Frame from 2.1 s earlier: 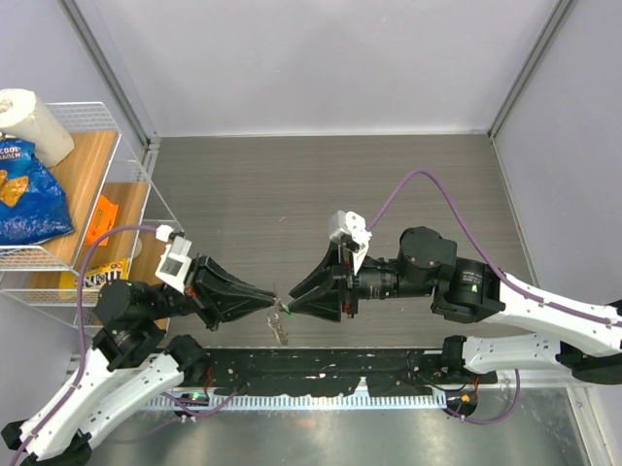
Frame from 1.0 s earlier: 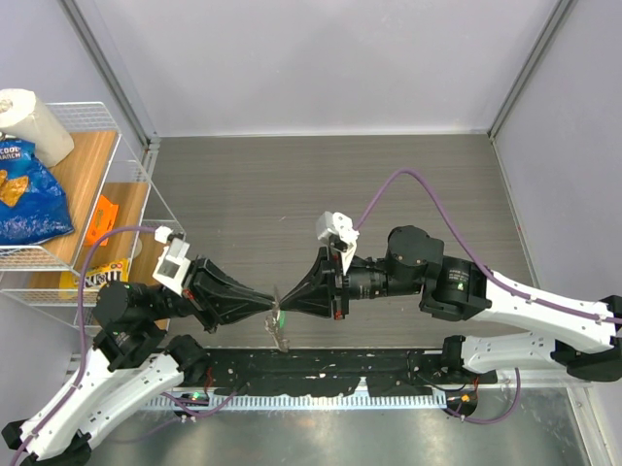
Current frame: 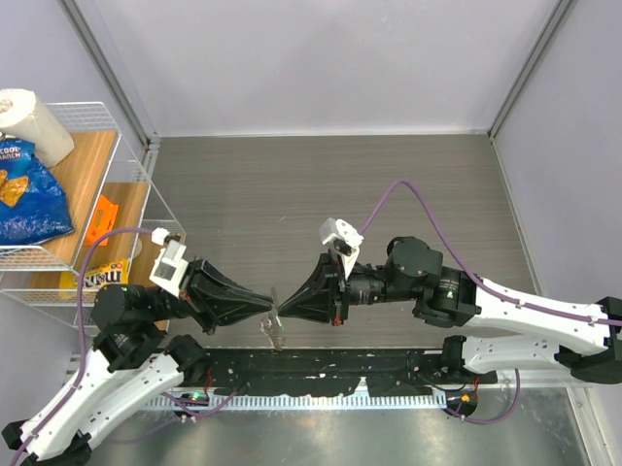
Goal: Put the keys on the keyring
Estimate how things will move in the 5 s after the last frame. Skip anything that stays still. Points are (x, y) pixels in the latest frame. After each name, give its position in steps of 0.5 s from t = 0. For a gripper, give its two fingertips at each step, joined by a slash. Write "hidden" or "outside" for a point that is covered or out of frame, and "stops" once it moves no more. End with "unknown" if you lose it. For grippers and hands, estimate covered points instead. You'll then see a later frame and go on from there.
metal key holder with rings: (274, 319) (270, 319) (272, 317) (272, 317) (271, 316) (271, 316) (281, 326) (294, 341) (288, 356) (284, 353) (281, 348)
key with green tag: (279, 323) (281, 323) (278, 319) (278, 318) (278, 318) (276, 317) (286, 329) (300, 344) (298, 350) (295, 350) (290, 348)
robot's left gripper: (270, 301)/(270, 301) (267, 300)/(267, 300) (268, 296)/(268, 297) (267, 296)/(267, 296) (267, 296)/(267, 296) (267, 295)/(267, 295) (269, 294)/(267, 304) (276, 305)/(274, 324) (285, 316)/(282, 331) (282, 327)/(280, 339) (281, 331)/(279, 340)
robot's right gripper: (279, 311)/(279, 310) (286, 314)/(285, 302) (279, 307)/(278, 295) (277, 309)/(277, 299) (273, 307)/(272, 301) (270, 304)/(270, 303) (279, 309)/(279, 308) (295, 332)/(295, 331) (291, 341)/(291, 340) (288, 340)/(287, 339) (284, 337)/(284, 336)

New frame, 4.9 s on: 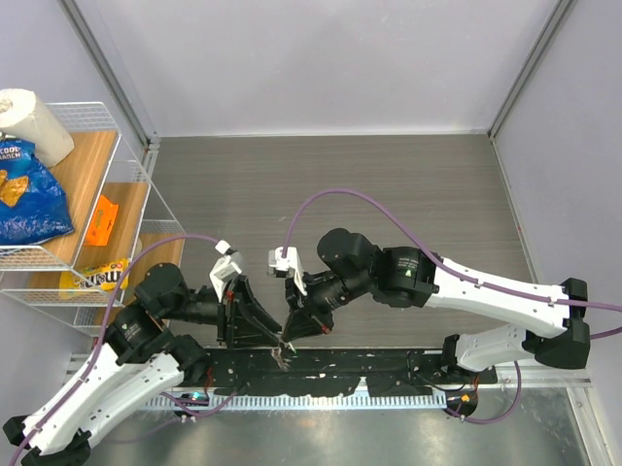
metal key holder with rings: (281, 349) (279, 346) (280, 345) (280, 344) (279, 341) (277, 335) (275, 336) (275, 328) (273, 321) stops
key with green tag: (291, 348) (289, 348) (289, 350) (286, 348) (285, 337) (283, 331) (279, 333) (278, 328) (276, 325) (277, 323) (275, 320)
robot's left gripper: (281, 331)/(279, 341) (281, 333)/(279, 340) (279, 339)/(279, 339) (278, 335)/(278, 335) (276, 323)/(276, 323) (274, 319)/(274, 319) (273, 316)/(273, 316) (272, 310)/(272, 310) (269, 305)/(269, 305) stops
robot's right gripper: (284, 337)/(284, 336) (282, 337)/(282, 336) (282, 339)/(282, 338) (281, 338)/(281, 326) (290, 326)/(289, 312) (283, 325)/(283, 314) (280, 324)/(280, 323) (279, 319)/(279, 319) (280, 321)/(280, 315) (285, 311)/(285, 300) (277, 309)/(277, 299)

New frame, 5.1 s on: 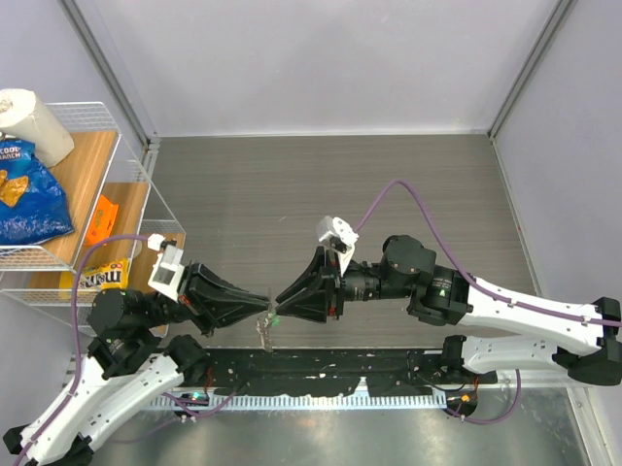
metal key holder with rings: (267, 320) (269, 319) (272, 317) (273, 323) (279, 334) (283, 338) (283, 340) (281, 340) (272, 338) (274, 332) (274, 328)
key with green tag: (274, 319) (274, 318) (276, 317) (275, 322) (287, 331) (290, 333) (290, 335) (289, 337) (279, 337) (281, 330) (279, 326)
robot's left gripper: (267, 301)/(267, 301) (269, 299)/(269, 299) (268, 298)/(268, 298) (270, 300)/(268, 310) (277, 314)/(275, 324) (278, 324)/(278, 328) (280, 324)/(279, 329) (279, 328)/(279, 328) (269, 327)/(269, 327) (271, 319)/(271, 319) (271, 313)/(271, 313)
robot's right gripper: (276, 309)/(276, 299) (273, 308)/(273, 299) (270, 303)/(270, 302) (273, 311)/(273, 310) (280, 322)/(280, 321) (281, 323)/(281, 322) (281, 325)/(281, 325) (281, 327)/(281, 326) (290, 328)/(288, 315) (281, 322)/(280, 311) (275, 314)/(275, 307)

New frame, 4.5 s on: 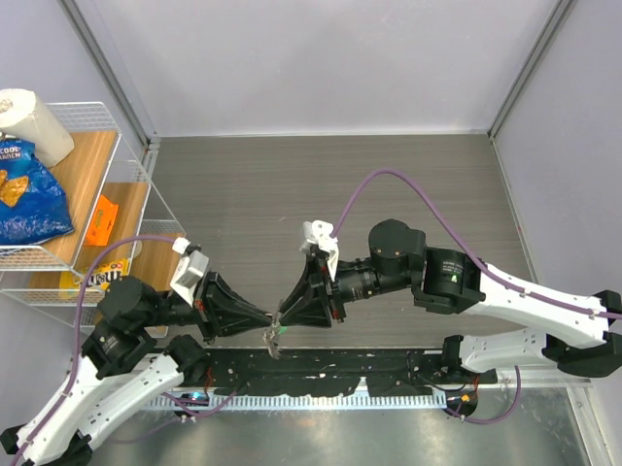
metal key holder with rings: (274, 331) (274, 327) (274, 324) (269, 325) (265, 324) (268, 314) (269, 307) (266, 306) stops
key with green tag: (281, 329) (279, 326) (277, 323) (275, 320) (275, 315) (277, 307) (276, 302) (272, 302) stops
robot's left gripper: (271, 319)/(271, 319) (271, 312)/(271, 312) (271, 309)/(271, 309) (268, 304)/(268, 304) (268, 295)/(268, 295) (262, 289)/(262, 289) (263, 288)/(263, 288) (262, 287)/(262, 287) (261, 286)/(261, 286) (260, 285)/(260, 285) (256, 284)/(256, 284)
robot's right gripper: (281, 321)/(280, 310) (274, 313)/(274, 307) (272, 311)/(272, 308) (269, 311)/(269, 307) (271, 309)/(271, 301) (286, 300)/(288, 289) (280, 292)/(281, 282) (268, 292)/(269, 285) (266, 290)/(267, 286) (263, 290)/(263, 287) (259, 289)/(259, 287)

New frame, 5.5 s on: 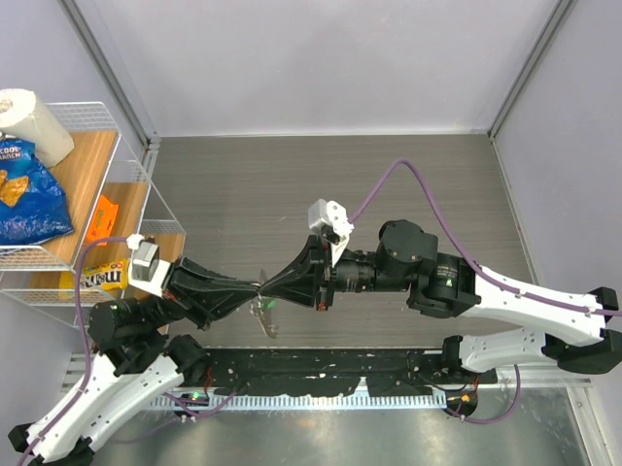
metal key holder with rings: (263, 305) (267, 309) (287, 316) (285, 340) (279, 346) (276, 347) (277, 348) (271, 340) (270, 337) (268, 335) (265, 334)
key with green tag: (269, 305) (274, 308) (293, 316) (294, 335) (288, 340) (285, 340) (286, 340) (279, 338) (277, 335) (276, 332) (270, 330)
robot's left gripper: (258, 286)/(258, 286) (261, 288)/(261, 290) (264, 291)/(261, 304) (279, 300)/(276, 314) (278, 320)/(276, 331) (276, 325)/(275, 333) (276, 331)/(276, 331) (268, 327)/(268, 327) (266, 320)/(266, 320) (266, 315)/(266, 315) (265, 313)/(265, 313)
robot's right gripper: (261, 290)/(261, 289) (266, 293)/(266, 292) (286, 303)/(286, 302) (287, 326)/(287, 325) (282, 327)/(282, 326) (279, 330)/(279, 329) (280, 332)/(280, 331) (283, 328)/(282, 318) (276, 324)/(276, 318) (273, 324)/(273, 318) (269, 324)/(269, 318)

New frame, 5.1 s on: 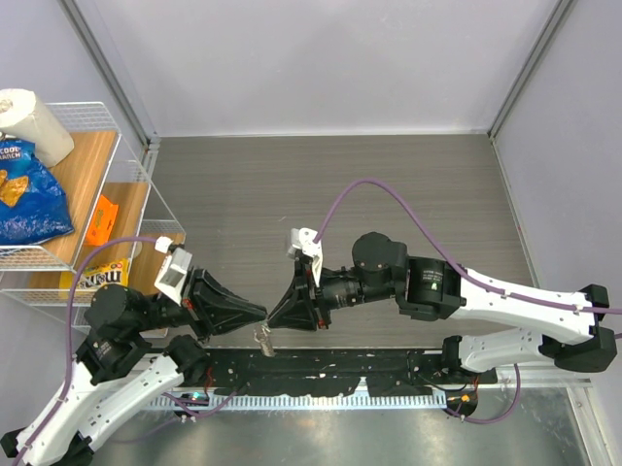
metal key holder with rings: (264, 334) (287, 326) (310, 299) (314, 308) (309, 307) (308, 307) (301, 308) (297, 312) (301, 309) (316, 300) (330, 307)
key with green tag: (268, 330) (282, 335) hidden hidden (302, 296) (301, 295) (290, 297) (285, 302) (287, 308) hidden (305, 285)
robot's left gripper: (265, 312)/(265, 312) (264, 309)/(264, 309) (265, 289)/(266, 294) (250, 272)/(269, 291) stops
robot's right gripper: (269, 323)/(269, 318) (277, 316)/(279, 306) (294, 311)/(301, 298) (289, 314)/(304, 303) (309, 304)/(329, 297) (303, 306)/(322, 300) (302, 302)/(315, 298) (306, 307)/(307, 306) (309, 304)/(309, 304) (316, 283)/(316, 283) (319, 286)/(319, 285)

